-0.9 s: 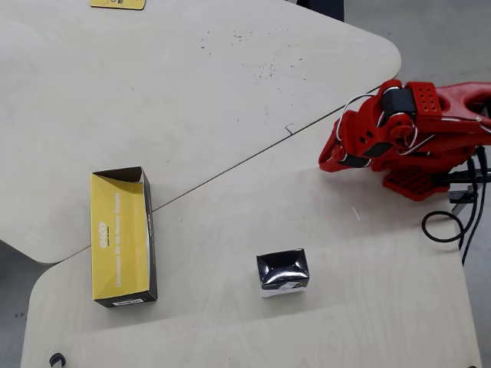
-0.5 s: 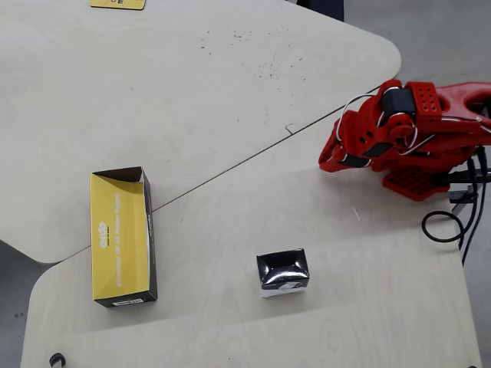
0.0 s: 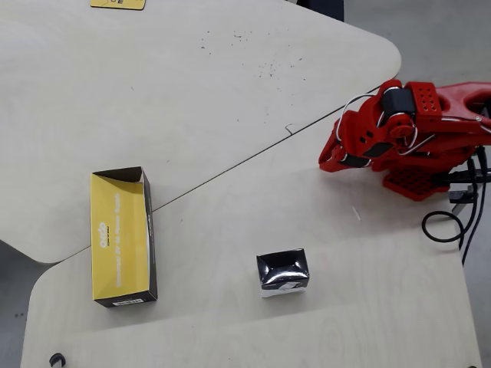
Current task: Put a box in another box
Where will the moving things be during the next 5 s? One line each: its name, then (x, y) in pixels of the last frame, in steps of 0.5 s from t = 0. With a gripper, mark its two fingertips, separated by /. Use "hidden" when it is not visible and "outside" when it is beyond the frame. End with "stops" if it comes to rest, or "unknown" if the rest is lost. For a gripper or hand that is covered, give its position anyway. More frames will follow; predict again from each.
small black and white box: (283, 273) (283, 273) (283, 273) (283, 273) (283, 273) (283, 273) (283, 273) (283, 273) (282, 269) (281, 265) (273, 251)
gripper: (321, 166)/(321, 166) (321, 166)/(321, 166) (321, 166)/(321, 166) (321, 166)/(321, 167) (277, 127)/(269, 142) (248, 140)/(226, 161) (281, 212)/(273, 259) (283, 234)/(288, 288) (277, 246)/(279, 300) (281, 250)/(283, 296) (271, 238)/(269, 261)

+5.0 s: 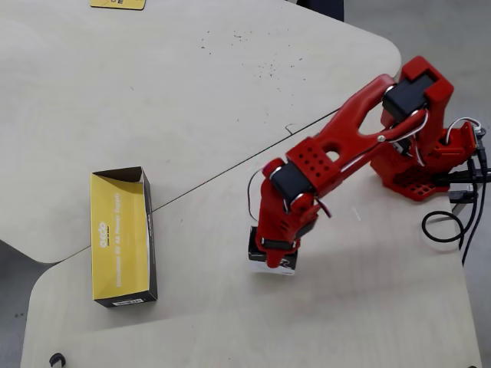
small black and white box: (273, 251) (189, 213) (151, 206) (144, 217) (136, 229) (131, 244) stops
gripper: (271, 238)/(269, 261) (180, 192)/(162, 203) (150, 216)/(127, 216) (130, 229)/(108, 229) (137, 232)/(116, 234) (148, 232)/(110, 239) (200, 179)/(179, 208) (299, 164)/(298, 171) (317, 168)/(317, 168) stops

